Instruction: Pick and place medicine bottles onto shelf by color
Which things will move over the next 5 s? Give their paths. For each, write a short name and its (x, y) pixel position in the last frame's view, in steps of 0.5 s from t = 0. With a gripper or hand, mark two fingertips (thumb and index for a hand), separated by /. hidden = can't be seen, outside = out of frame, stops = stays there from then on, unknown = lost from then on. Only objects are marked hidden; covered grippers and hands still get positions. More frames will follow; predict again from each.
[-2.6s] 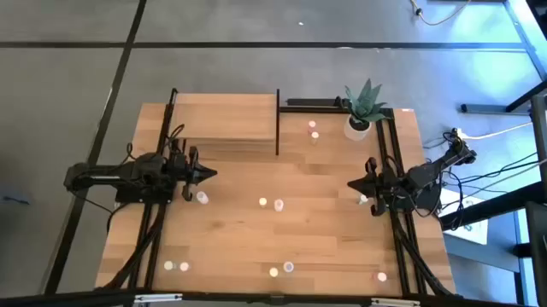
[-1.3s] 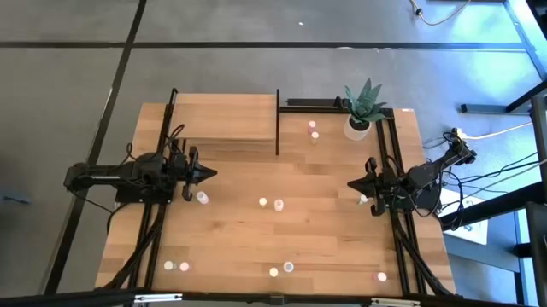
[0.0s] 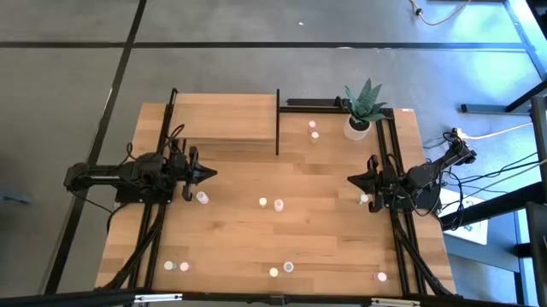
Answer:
robot's left gripper: (218, 174)/(218, 174) (218, 173)/(218, 173) (204, 163)/(204, 163) (209, 163)/(209, 163) (209, 170)/(209, 170) (207, 172)/(207, 172) (204, 175)/(204, 175) (201, 175)/(202, 178) (194, 177)/(198, 181) stops
robot's right gripper: (348, 178)/(348, 177) (348, 178)/(348, 177) (348, 178)/(348, 177) (349, 177)/(349, 176) (361, 165)/(361, 164) (353, 166)/(353, 165) (348, 178)/(349, 177) (348, 178)/(349, 177) (349, 177)/(349, 177) (349, 181)/(349, 180) (349, 185)/(349, 185)

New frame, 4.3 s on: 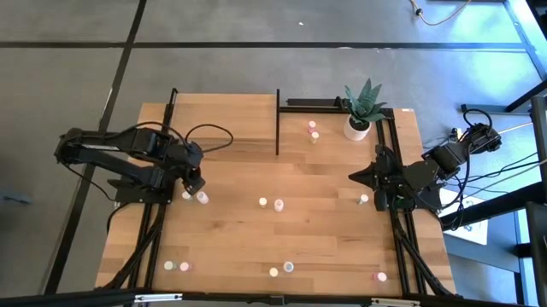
robot's left gripper: (195, 177)/(199, 181) (196, 177)/(200, 181) (196, 176)/(200, 181) (196, 179)/(200, 184) (193, 180)/(201, 192) (197, 188)/(205, 200) (199, 191)/(206, 203) (200, 192)/(206, 201) (201, 194)/(204, 199) (202, 196)/(205, 201) (206, 185)/(209, 190)

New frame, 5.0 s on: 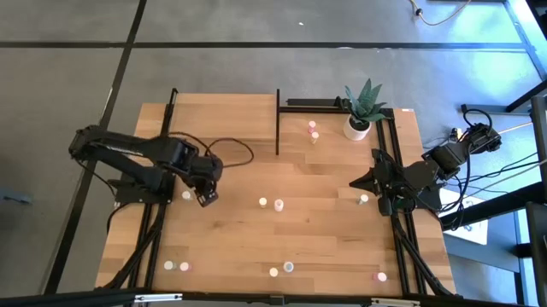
operator's hand: outside outside outside outside outside outside outside (171, 305)/(174, 294) (172, 305)/(174, 290) (174, 305)/(175, 283) (169, 304)/(178, 276)
robot's left gripper: (206, 185)/(209, 190) (199, 153)/(204, 158) (196, 121)/(201, 125) (190, 104)/(196, 107) (183, 100)/(189, 102) (186, 98)/(192, 100) stops
robot's right gripper: (349, 185)/(349, 185) (349, 185)/(349, 184) (351, 158)/(351, 157) (353, 152)/(353, 151) (350, 161)/(350, 160) stops

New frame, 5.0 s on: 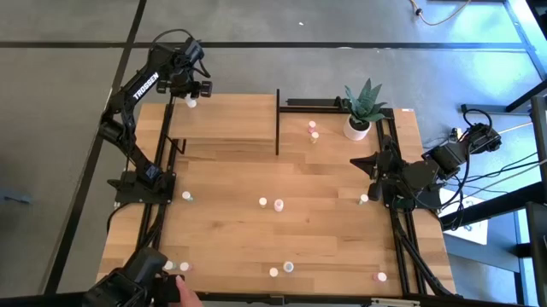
robot's left gripper: (187, 99)/(193, 99) (185, 99)/(194, 99) (183, 100)/(194, 101) (179, 90)/(191, 91) (188, 98)/(197, 105) (198, 139)/(201, 151) (187, 174)/(189, 185) (180, 182)/(183, 192) (189, 190)/(191, 199) (183, 191)/(188, 200) (184, 189)/(191, 197)
robot's right gripper: (350, 161)/(350, 160) (350, 161)/(350, 160) (350, 161)/(350, 160) (350, 161)/(350, 160) (350, 161)/(350, 160) (350, 161)/(350, 160) (350, 161)/(350, 160) (350, 161)/(350, 160) (350, 161)/(350, 161) (349, 183)/(349, 182) (348, 184)/(348, 183)

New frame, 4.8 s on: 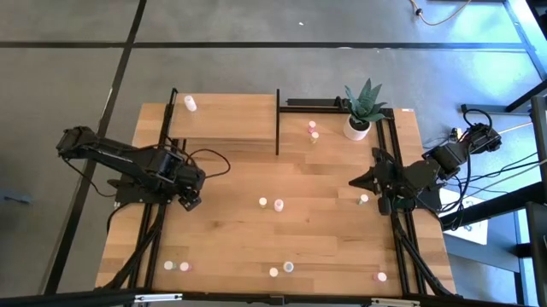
robot's left gripper: (183, 193)/(190, 201) (186, 186)/(192, 194) (186, 190)/(192, 198) (186, 189)/(192, 197) (184, 190)/(191, 199) (186, 191)/(191, 199) (187, 193)/(190, 197) (192, 195)/(195, 198) (195, 174)/(198, 178) (215, 139)/(217, 144) (207, 107)/(210, 111)
robot's right gripper: (349, 184)/(348, 183) (348, 184)/(348, 183) (348, 184)/(348, 183) (348, 184)/(348, 183) (348, 184)/(348, 183) (348, 184)/(348, 183) (348, 184)/(348, 183) (348, 184)/(348, 183) (348, 172)/(348, 171) stops

